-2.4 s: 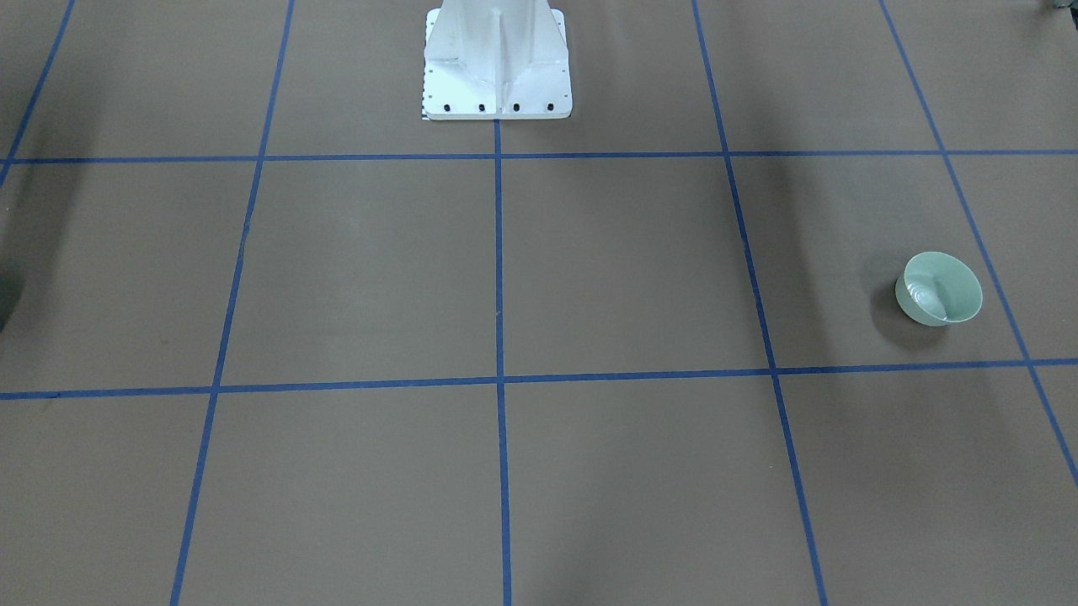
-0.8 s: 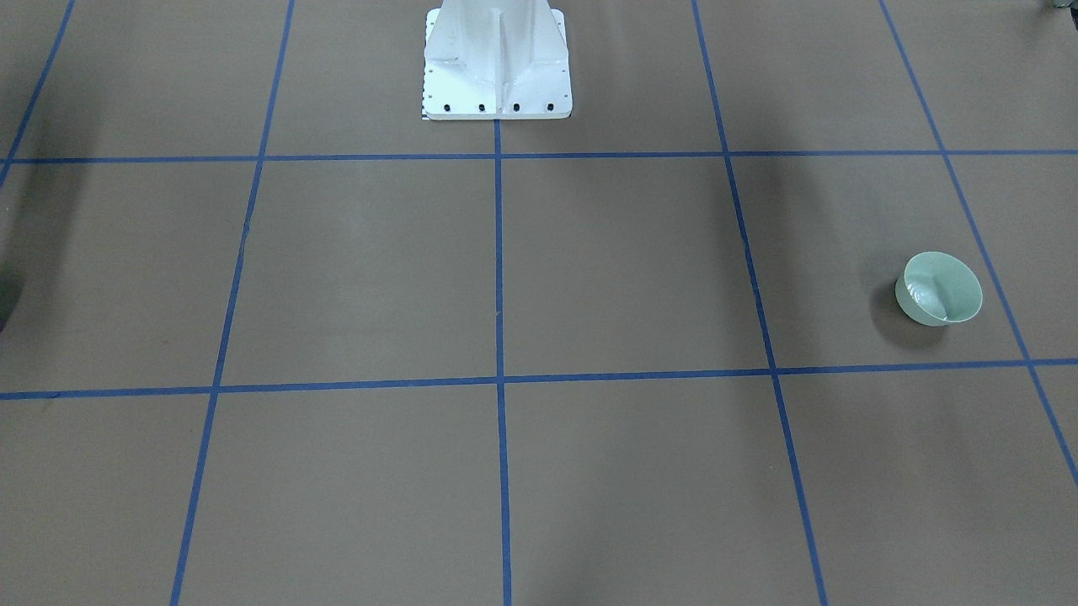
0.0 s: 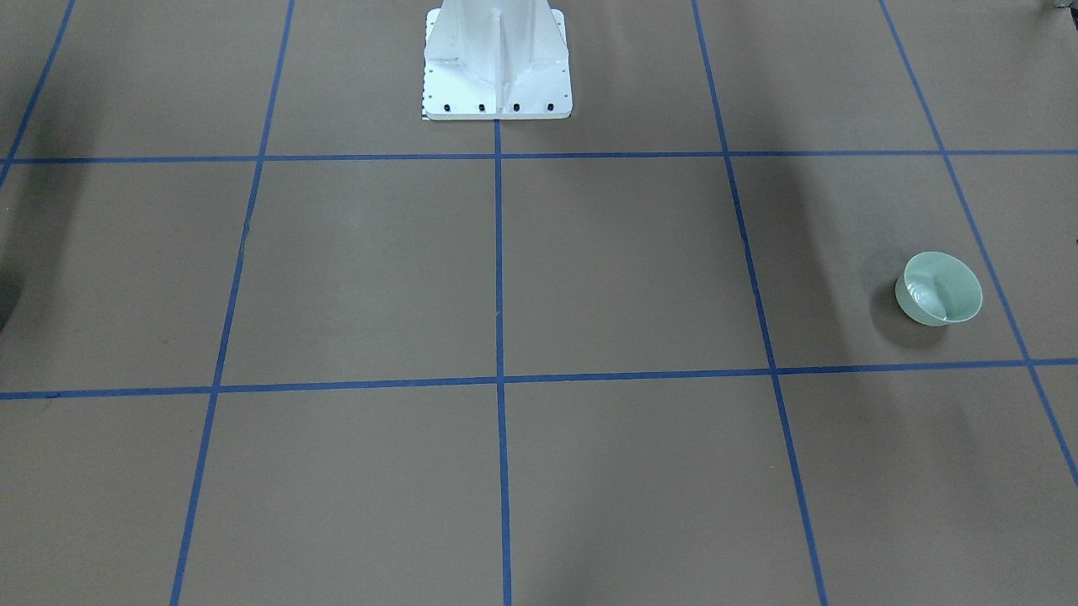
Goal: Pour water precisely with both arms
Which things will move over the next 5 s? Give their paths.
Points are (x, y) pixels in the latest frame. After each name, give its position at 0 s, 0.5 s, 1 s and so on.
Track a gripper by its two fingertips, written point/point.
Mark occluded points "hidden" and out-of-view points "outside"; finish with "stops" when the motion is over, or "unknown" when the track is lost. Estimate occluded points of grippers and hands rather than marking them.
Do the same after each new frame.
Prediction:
pale green bowl: (938, 288) (938, 288) (938, 288) (934, 289) (913, 292) (864, 295) (719, 299) (574, 303) (492, 305) stops
robot's left gripper: outside/(1062, 256) (1054, 295)/(998, 284) (1010, 305)/(960, 296) (976, 307)/(956, 303) (945, 306)/(944, 305) (869, 318)/(868, 318) (678, 323)/(677, 323) (561, 314)/(559, 314) (529, 318)/(524, 317) (556, 325)/(515, 316) (693, 287)/(630, 265)

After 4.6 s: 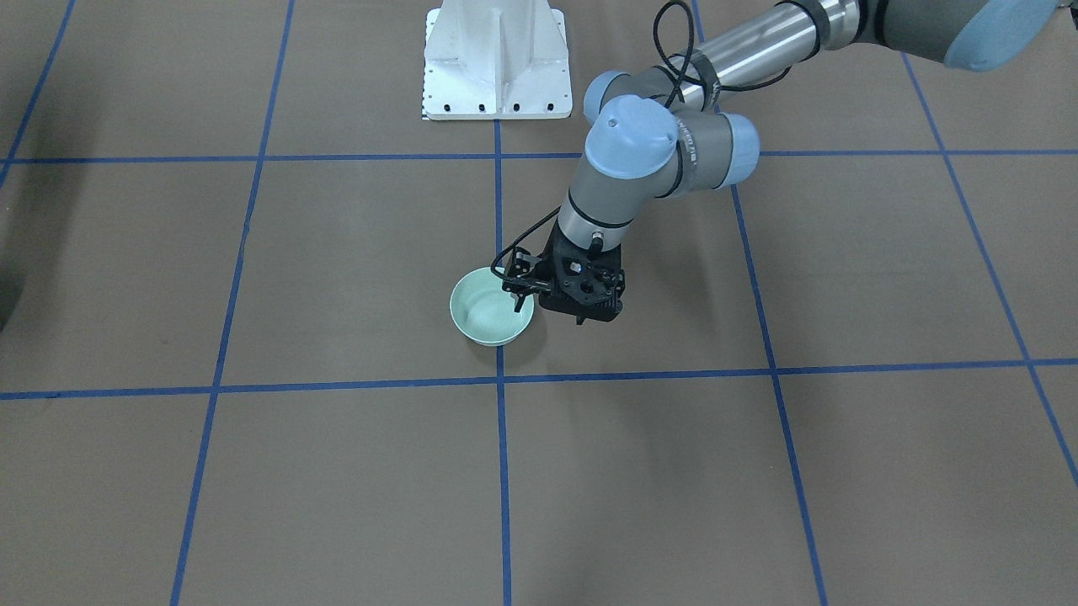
robot's left gripper: (573, 321)/(523, 310) (752, 285)/(688, 261) (1023, 285)/(949, 254) outside/(1034, 247) outside/(1039, 240) stops
robot's right gripper: outside outside outside (10, 247)/outside outside outside outside outside outside outside outside

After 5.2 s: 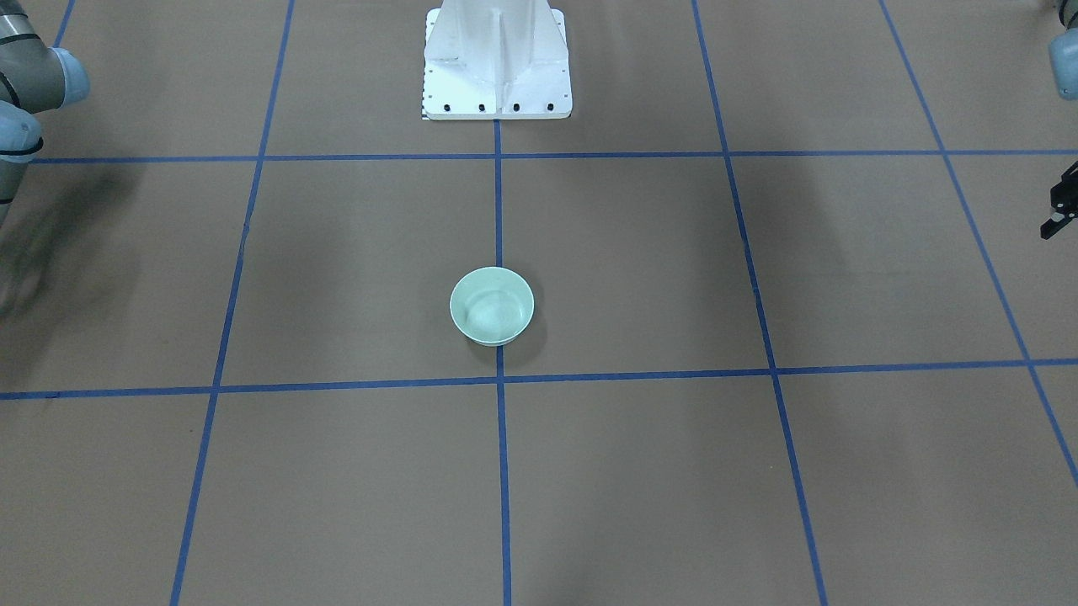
light blue cup: hidden hidden hidden (66, 354) (189, 328) (294, 301) (395, 272) (435, 258) (453, 253) (466, 251) (479, 249)
robot's left gripper: outside/(1047, 237) outside outside outside outside outside outside stops
robot's right gripper: outside outside outside (63, 377)/(12, 365) (216, 348)/(154, 359) (328, 292)/(280, 322) (418, 266)/(380, 299) (453, 253)/(414, 283) (456, 242)/(416, 268) (468, 239)/(428, 262) (485, 237)/(445, 259)

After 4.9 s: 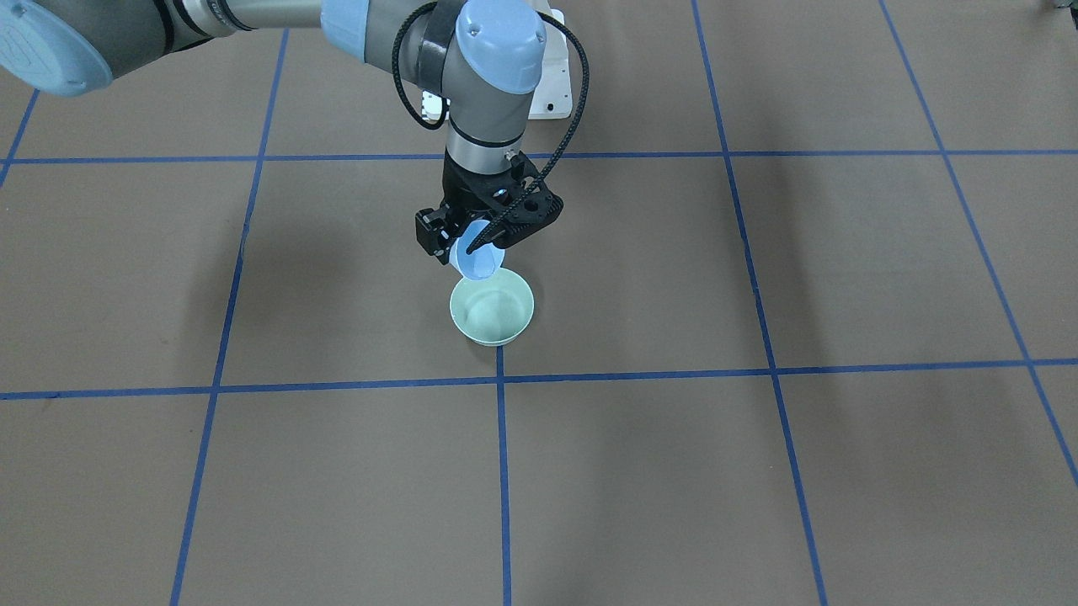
light blue cup: (477, 249) (489, 251) (490, 252) (472, 247) (447, 240) (422, 233) (346, 260) (235, 288) (115, 303) (55, 320) (29, 330)
robot's right gripper: (483, 237)/(442, 260) (496, 236)/(456, 257) (496, 237)/(455, 257) (494, 238)/(453, 257) (480, 237)/(439, 260) (458, 221)/(412, 248) (394, 253)/(340, 275) (281, 311)/(221, 318) (158, 326)/(101, 321) (75, 335)/(20, 325) (49, 351)/outside

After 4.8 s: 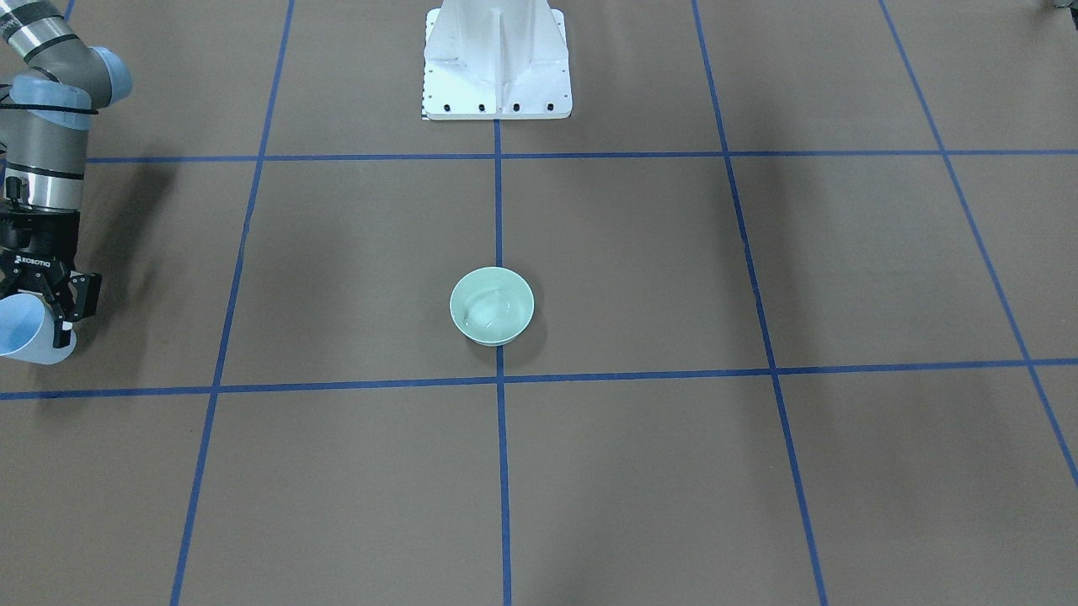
robot's left gripper: outside outside outside outside outside outside outside (983, 248)/(916, 239) (826, 281)/(758, 271) (672, 286)/(606, 279) (589, 302)/(529, 298)
robot's right gripper: (59, 348)/(5, 338) (48, 352)/outside (59, 348)/outside (26, 352)/outside outside outside outside outside outside stops

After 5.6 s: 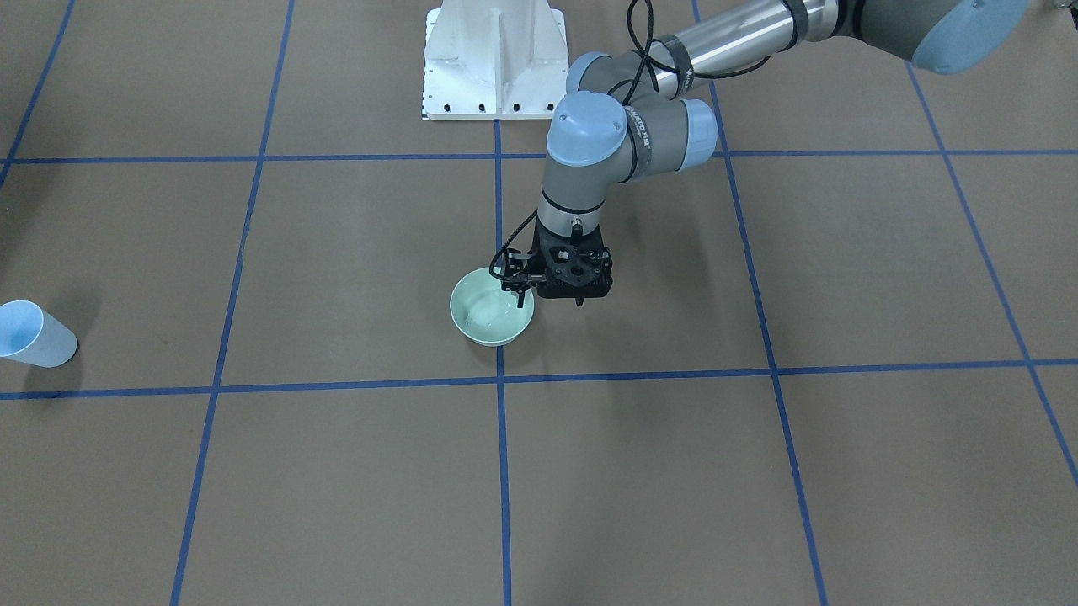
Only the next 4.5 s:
pale green bowl: (492, 305) (498, 303) (488, 296) (491, 293) (568, 293) (721, 286) (792, 286) (864, 286) (887, 289) (889, 291)
robot's left gripper: (576, 304)/(521, 305) (545, 296)/(518, 296) (524, 291)/(519, 291) (534, 298)/(532, 298) (621, 300)/(619, 300) (780, 296)/(778, 296) (884, 290)/(882, 290) (922, 297)/(920, 297) (931, 303)/(915, 298) (1034, 307)/(968, 289)

